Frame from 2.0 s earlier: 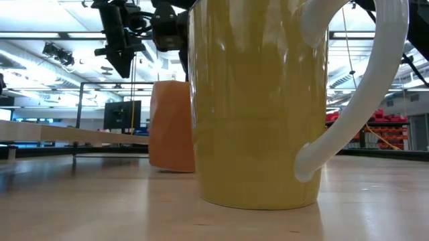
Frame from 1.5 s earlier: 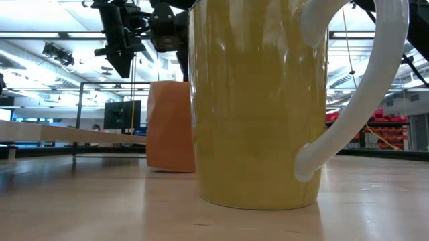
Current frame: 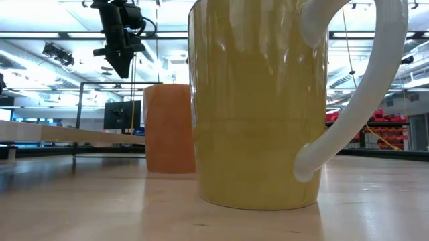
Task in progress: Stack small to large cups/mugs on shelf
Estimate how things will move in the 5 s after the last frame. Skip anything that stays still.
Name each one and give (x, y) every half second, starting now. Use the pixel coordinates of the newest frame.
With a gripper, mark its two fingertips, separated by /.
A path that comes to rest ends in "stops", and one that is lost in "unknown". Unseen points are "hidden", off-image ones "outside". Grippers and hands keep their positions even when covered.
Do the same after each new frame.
yellow mug with white handle: (271, 99) (271, 99) (267, 99) (218, 100) (153, 102) stops
left gripper: (123, 78)/(128, 78) (123, 78)/(127, 78) (121, 78)/(126, 78) (119, 78)/(125, 78) (119, 78)/(125, 78) (121, 78)/(126, 78) (125, 77)/(132, 77) (135, 75)/(143, 75) (147, 77)/(160, 77) (159, 79)/(177, 79) (169, 85)/(189, 85)
right gripper: outside (351, 74)/(362, 77) (312, 82)/(326, 83) (275, 88)/(288, 90) (239, 78)/(246, 84) (280, 116)/(286, 121) (289, 62)/(294, 66) (298, 55)/(303, 59) (315, 62)/(320, 66) (335, 69)/(339, 73) (341, 71)/(346, 76)

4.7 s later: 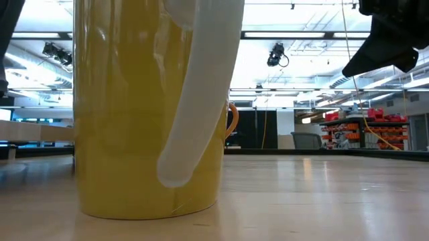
pink mug: hidden hidden hidden hidden hidden hidden hidden hidden (228, 32) (207, 38) (208, 36)
left gripper: (164, 80)/(184, 80) (171, 89)/(192, 89) (175, 95)/(195, 95) (178, 100)/(197, 100) (185, 107)/(200, 107) (191, 114)/(199, 114) (193, 114)/(198, 114) (197, 82)/(202, 81) (203, 28)/(208, 26) (185, 30)/(190, 29) (186, 28)/(191, 27)
right gripper: (343, 72)/(347, 76) (340, 71)/(345, 76) (339, 70)/(344, 75) (338, 70)/(343, 76) (338, 70)/(342, 76) (337, 70)/(342, 75) (337, 70)/(342, 75) (337, 70)/(342, 75) (337, 70)/(342, 75) (340, 70)/(345, 76) (365, 22)/(369, 26)

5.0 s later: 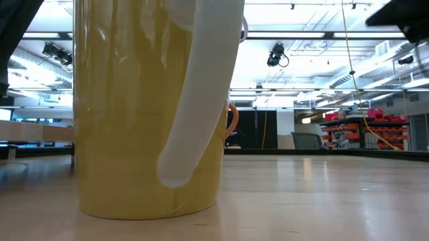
pink mug: (208, 36) (211, 33) (213, 29) hidden hidden hidden hidden (95, 106) (93, 107) (91, 108) (88, 108)
left gripper: (186, 28)/(191, 27) (189, 25)/(194, 23) (191, 21)/(196, 20) (170, 32)/(175, 31) (134, 52)/(139, 52) (110, 69)/(115, 69) (95, 83)/(100, 83) (86, 92)/(90, 92) (85, 93)/(90, 93) stops

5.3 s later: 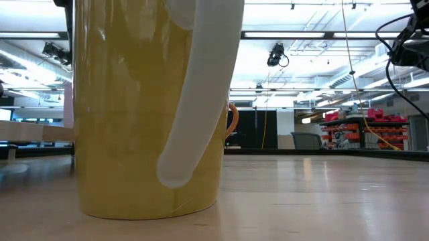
left gripper: (82, 94)/(86, 94) (79, 94)/(86, 94) (75, 88)/(89, 88) (69, 80)/(91, 80) (60, 70)/(93, 70) (55, 74)/(88, 73) (56, 83)/(82, 81) (65, 84)/(86, 83) (78, 83)/(94, 82) (98, 78)/(112, 78) (121, 73)/(135, 73)

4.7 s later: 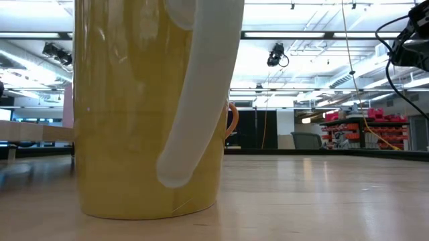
left gripper: (111, 75)/(124, 75) (127, 71)/(142, 71) (138, 69)/(156, 69) (148, 68)/(169, 68) (158, 67)/(181, 67) (165, 77)/(189, 77) (166, 86)/(191, 86) (165, 93)/(188, 93) (158, 97)/(178, 97) (155, 100)/(170, 99) (157, 101)/(168, 100)

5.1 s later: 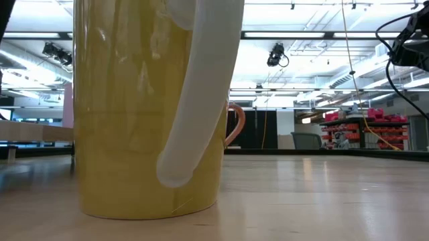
orange mug: (192, 129) (202, 129) (202, 129) (202, 129) (201, 129) (203, 128) (210, 127) (231, 110) (239, 43) (204, 10) hidden
left gripper: (158, 102)/(168, 100) (166, 102)/(174, 100) (166, 102)/(174, 100) (165, 102)/(175, 100) (163, 103)/(175, 100) (167, 104)/(176, 101) (176, 103)/(182, 101) (196, 86)/(202, 84) (224, 46)/(230, 43) outside outside

